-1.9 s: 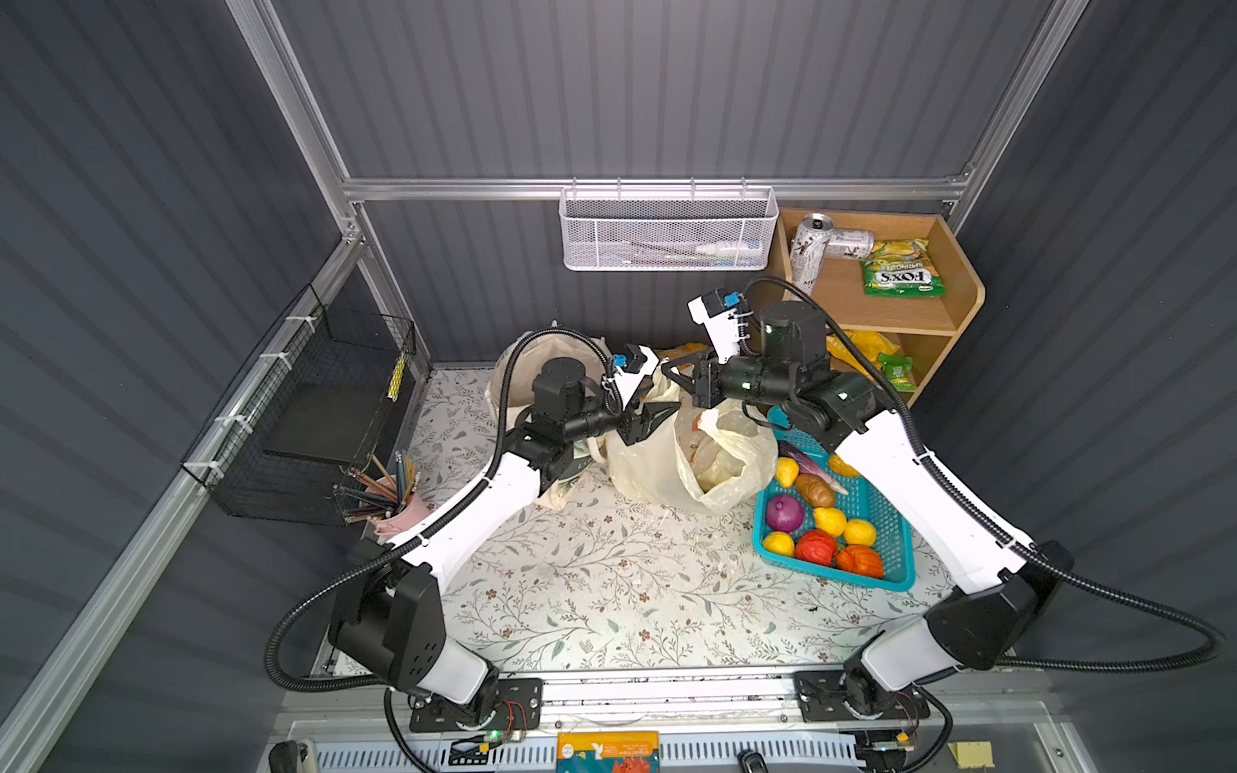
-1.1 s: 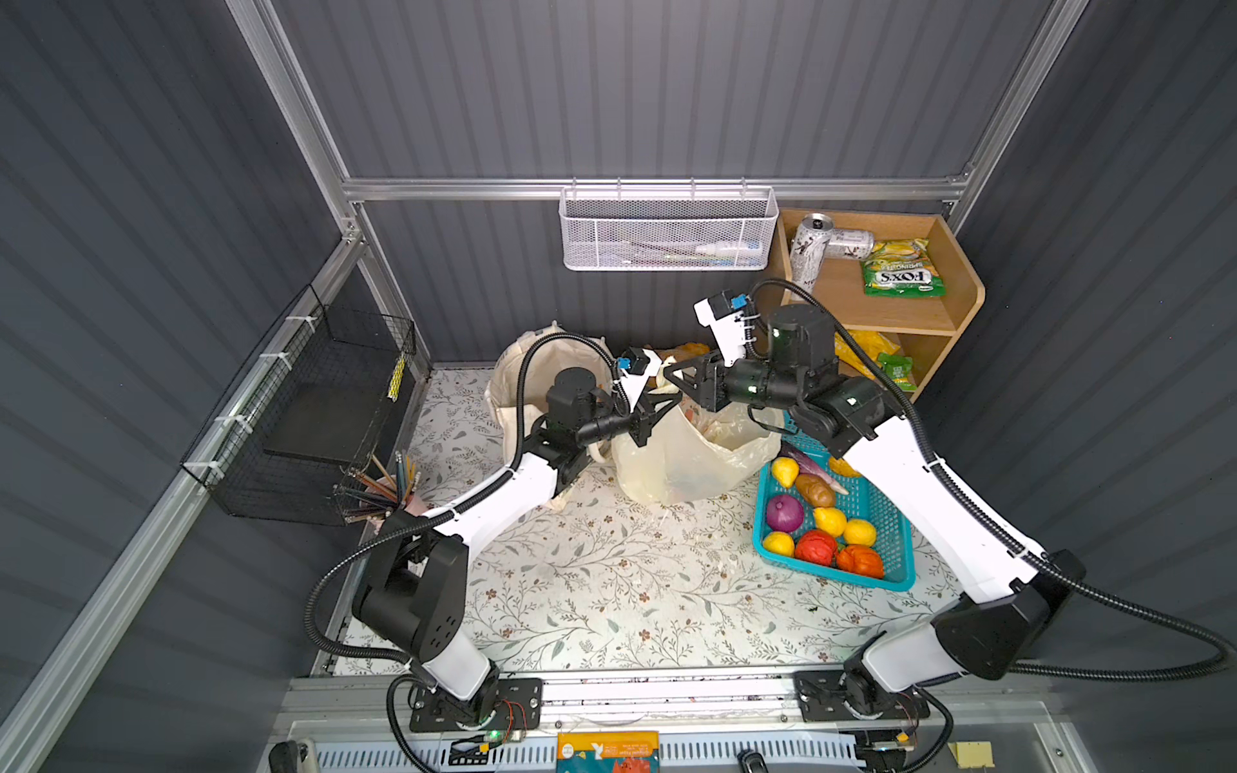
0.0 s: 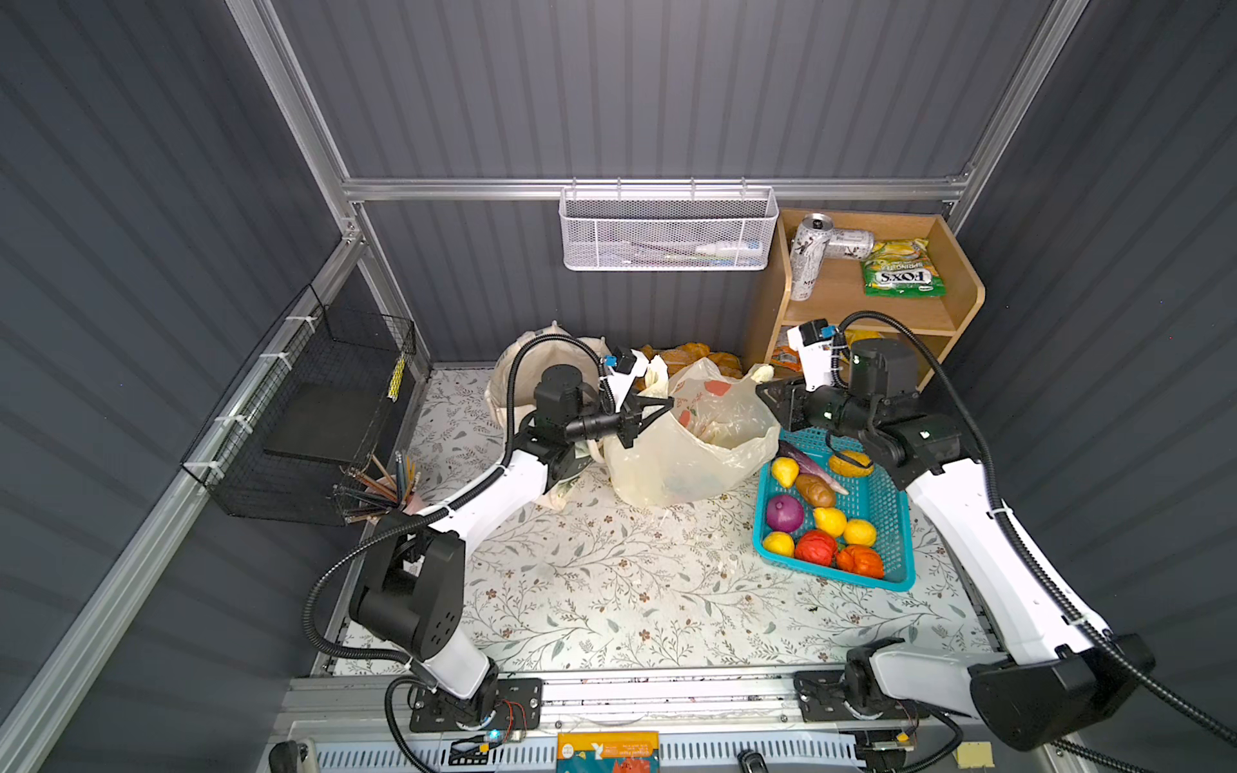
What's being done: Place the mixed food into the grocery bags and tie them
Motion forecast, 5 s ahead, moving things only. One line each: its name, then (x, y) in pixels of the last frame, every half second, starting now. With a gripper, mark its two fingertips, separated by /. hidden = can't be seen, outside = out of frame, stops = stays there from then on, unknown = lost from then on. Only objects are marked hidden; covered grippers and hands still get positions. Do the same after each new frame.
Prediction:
pale yellow plastic bag: (688, 441) (678, 434) (674, 431) (678, 433) (678, 433) (678, 433) (677, 436) (677, 444) (676, 452) (675, 460) (675, 468)
robot's left gripper: (673, 404)/(673, 404) (654, 384)/(654, 384) (657, 391)/(657, 391) (655, 406)/(655, 406) (656, 405)/(656, 405) (656, 404)/(656, 404) (653, 402)/(653, 402) (665, 389)/(665, 389) (681, 423)/(681, 423) (678, 430)/(679, 433) (674, 444)/(675, 450)
robot's right gripper: (757, 390)/(767, 388) (737, 398)/(738, 398) (776, 375)/(814, 374) (750, 354)/(781, 357) (754, 375)/(784, 375) (750, 374)/(773, 376) (764, 368)/(765, 368) (726, 405)/(727, 405) (681, 398)/(682, 397) (661, 413)/(662, 413) (659, 412)/(659, 412)

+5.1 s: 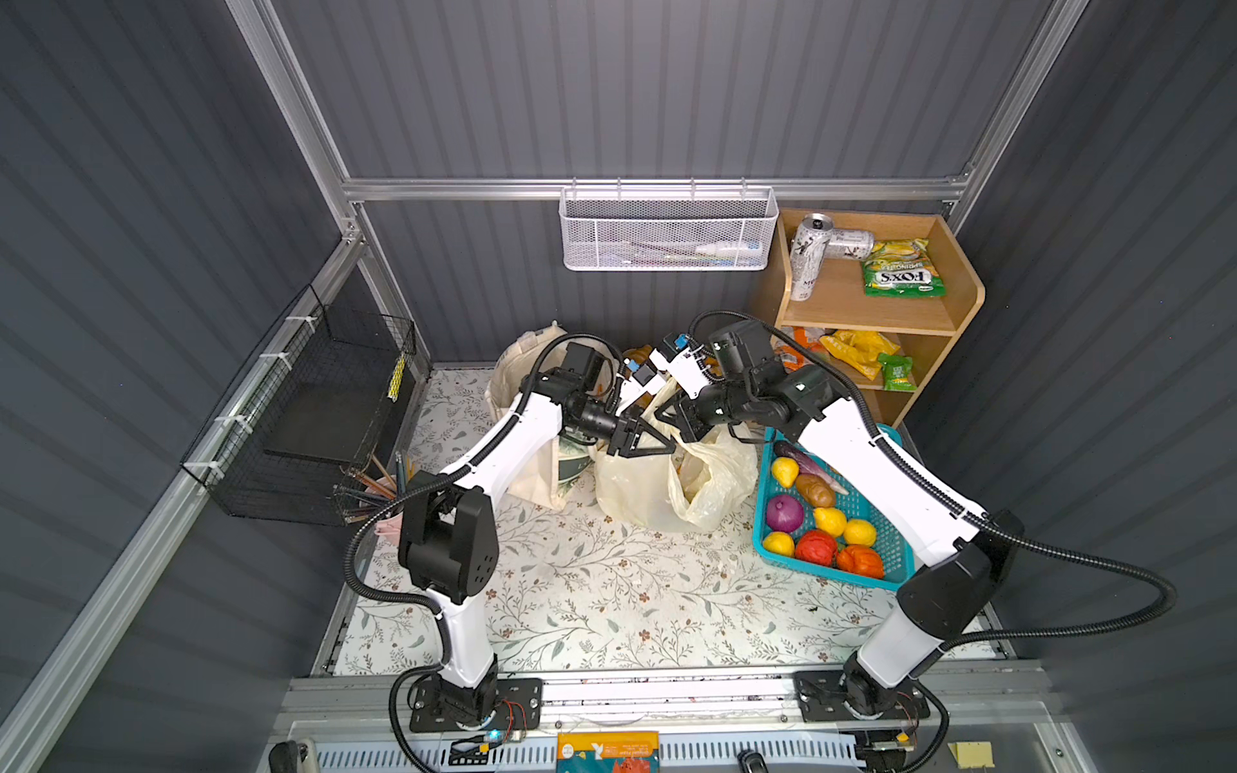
robot's left gripper: (675, 443)/(675, 450) (676, 441)/(676, 446) (676, 435)/(676, 435) (675, 430)/(675, 430) (676, 429)/(676, 429) (677, 432)/(677, 432) (676, 430)/(676, 432) (673, 429)/(674, 435) (669, 425)/(673, 434) stops
robot's right gripper: (656, 415)/(656, 415) (646, 421)/(647, 421) (640, 412)/(656, 401) (662, 411)/(690, 393) (681, 419)/(704, 400) (682, 439)/(692, 429) (688, 429)/(689, 428) (694, 431)/(695, 431) (686, 435)/(686, 435) (683, 443)/(683, 443) (698, 424)/(724, 411)

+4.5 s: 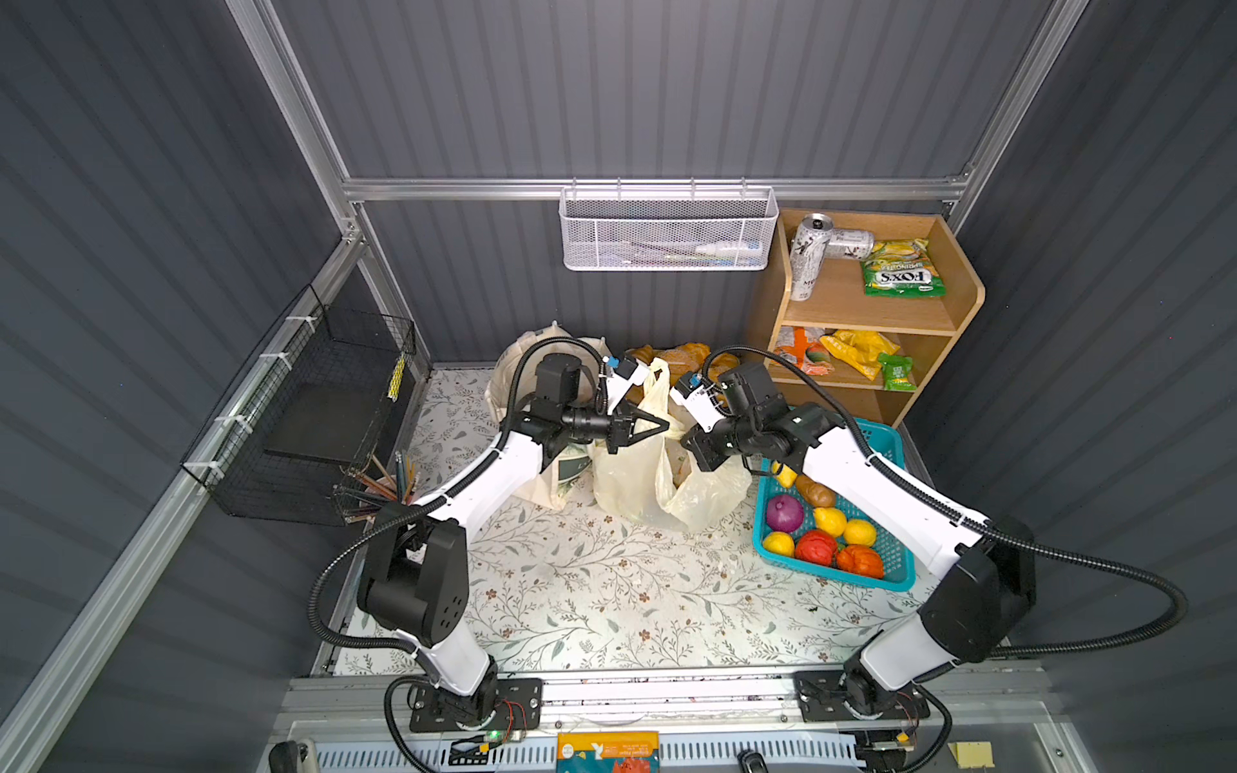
robot's left gripper: (668, 425)/(668, 425) (669, 427)/(669, 427) (669, 433)/(669, 433) (670, 431)/(670, 431) (666, 418)/(666, 418) (674, 417)/(674, 417) (662, 406)/(662, 406) (664, 414)/(664, 414) (660, 413)/(660, 414) (641, 426)/(646, 433) (641, 436)/(645, 442)
robot's right gripper: (683, 443)/(683, 442) (699, 424)/(725, 411) (676, 378)/(698, 367) (652, 380)/(665, 374) (676, 389)/(676, 389) (685, 420)/(686, 420) (695, 418)/(695, 418) (674, 448)/(675, 448) (665, 442)/(666, 442) (667, 451)/(668, 451) (669, 452)/(670, 452)

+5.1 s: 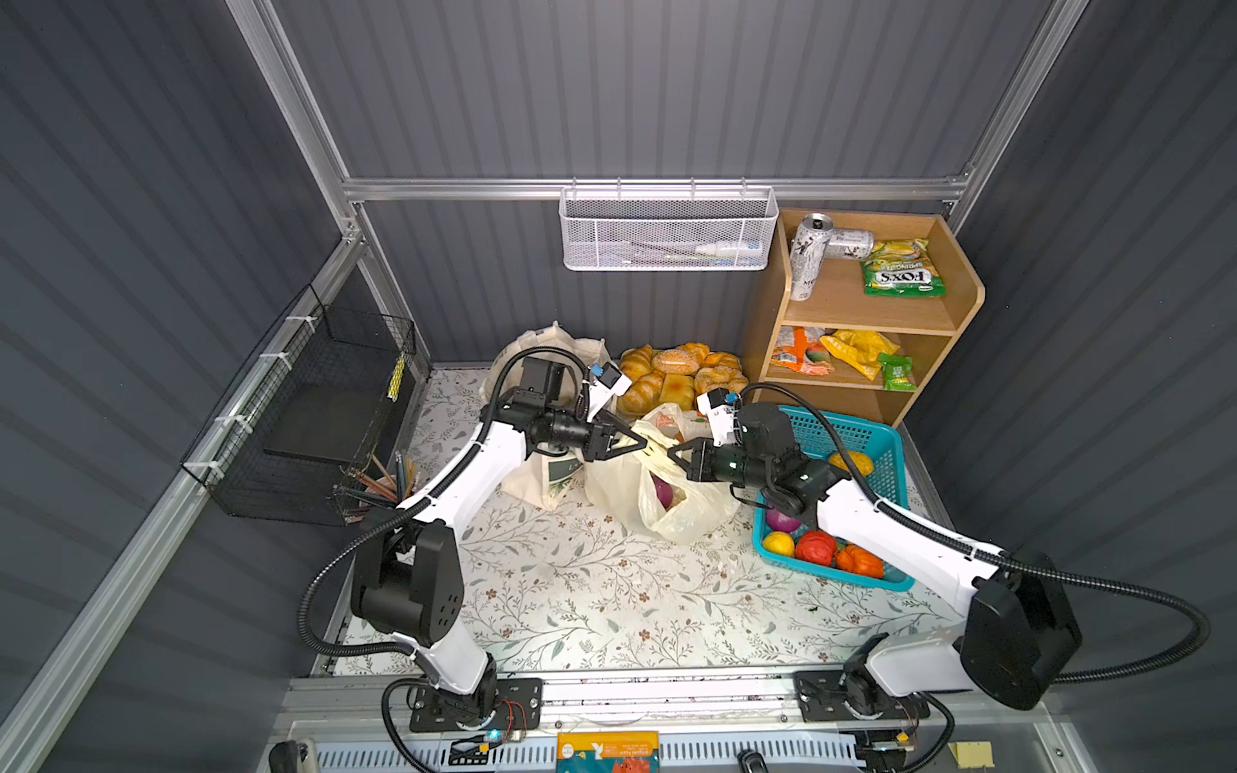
robot's left gripper: (641, 438)/(644, 443) (645, 430)/(645, 430) (649, 423)/(649, 423) (645, 424)/(647, 428) (642, 439)/(647, 445) (648, 453)/(654, 460) (608, 408)/(639, 441) (591, 382)/(619, 396) (628, 423)/(649, 442) (626, 449)/(649, 463) (632, 456)/(653, 468)
robot's right gripper: (669, 452)/(669, 452) (667, 455)/(668, 455) (650, 453)/(651, 453) (651, 460)/(652, 460) (653, 465)/(654, 465) (656, 479)/(657, 479) (658, 465)/(658, 465) (681, 388)/(682, 388) (678, 399)/(679, 400) stops

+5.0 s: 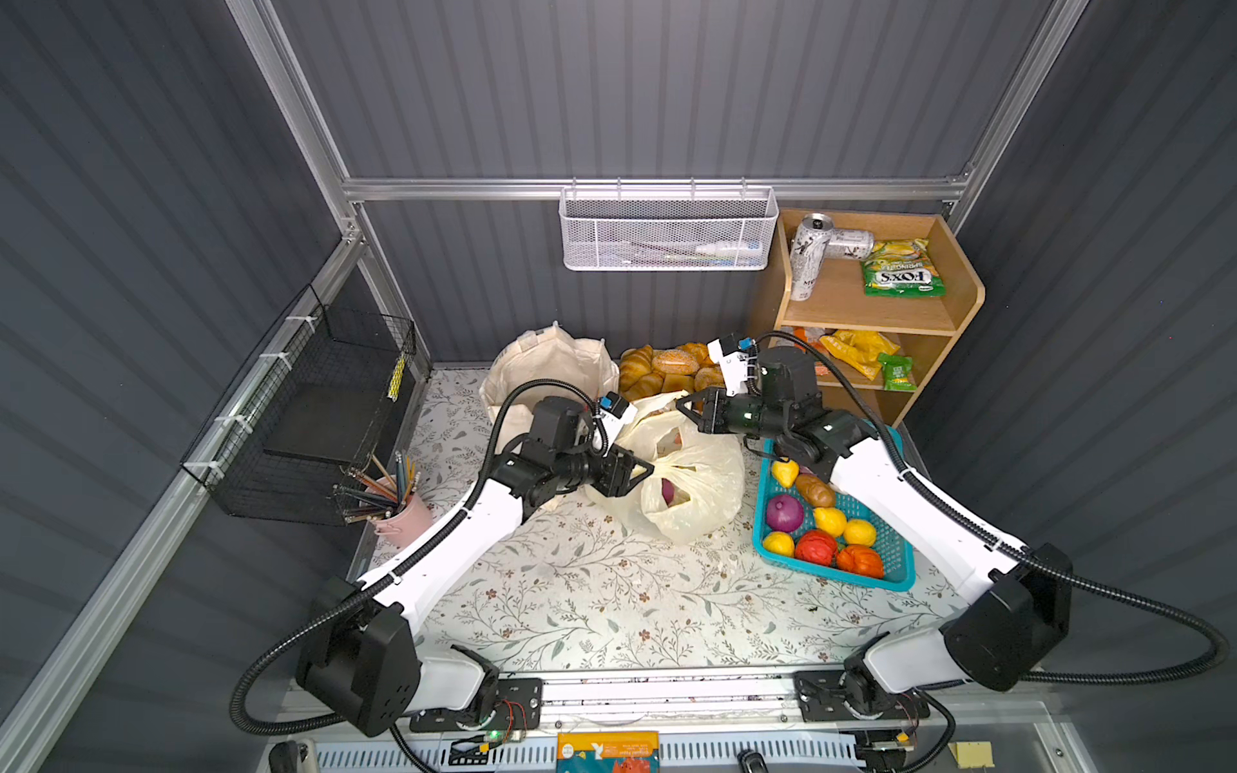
robot's left gripper: (633, 457)/(653, 470) (633, 463)/(648, 473) (643, 455)/(643, 455) (640, 408)/(644, 411) (630, 402)/(647, 414) (637, 396)/(656, 415) (649, 399)/(666, 421) (667, 412)/(667, 412) stops
robot's right gripper: (677, 404)/(678, 404) (678, 404)/(678, 404) (679, 405)/(680, 405) (675, 410)/(676, 410) (673, 413)/(674, 413) (674, 414)/(674, 413) (674, 406)/(674, 406) (675, 410)/(676, 410) (689, 441)/(689, 441) (697, 431)/(697, 431) (688, 441)/(689, 441)

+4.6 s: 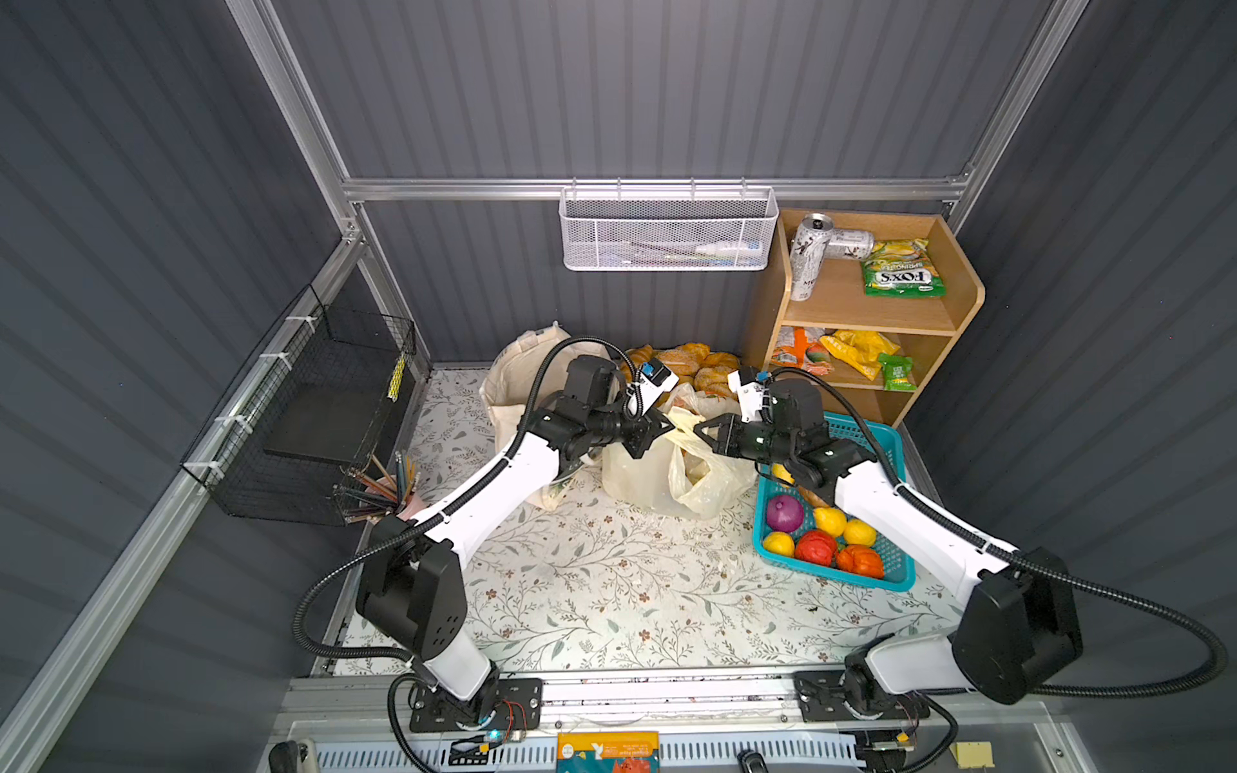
robot's left gripper: (672, 422)/(672, 422) (674, 418)/(674, 418) (669, 422)/(670, 423) (664, 400)/(672, 408) (663, 411)/(677, 433) (652, 410)/(672, 454) (661, 410)/(676, 460) (663, 421)/(668, 438) (666, 432)/(666, 432) (669, 432)/(669, 432) (664, 417)/(678, 450)
robot's right gripper: (697, 429)/(698, 430) (686, 441)/(686, 441) (680, 439)/(681, 440) (683, 459)/(684, 459) stops

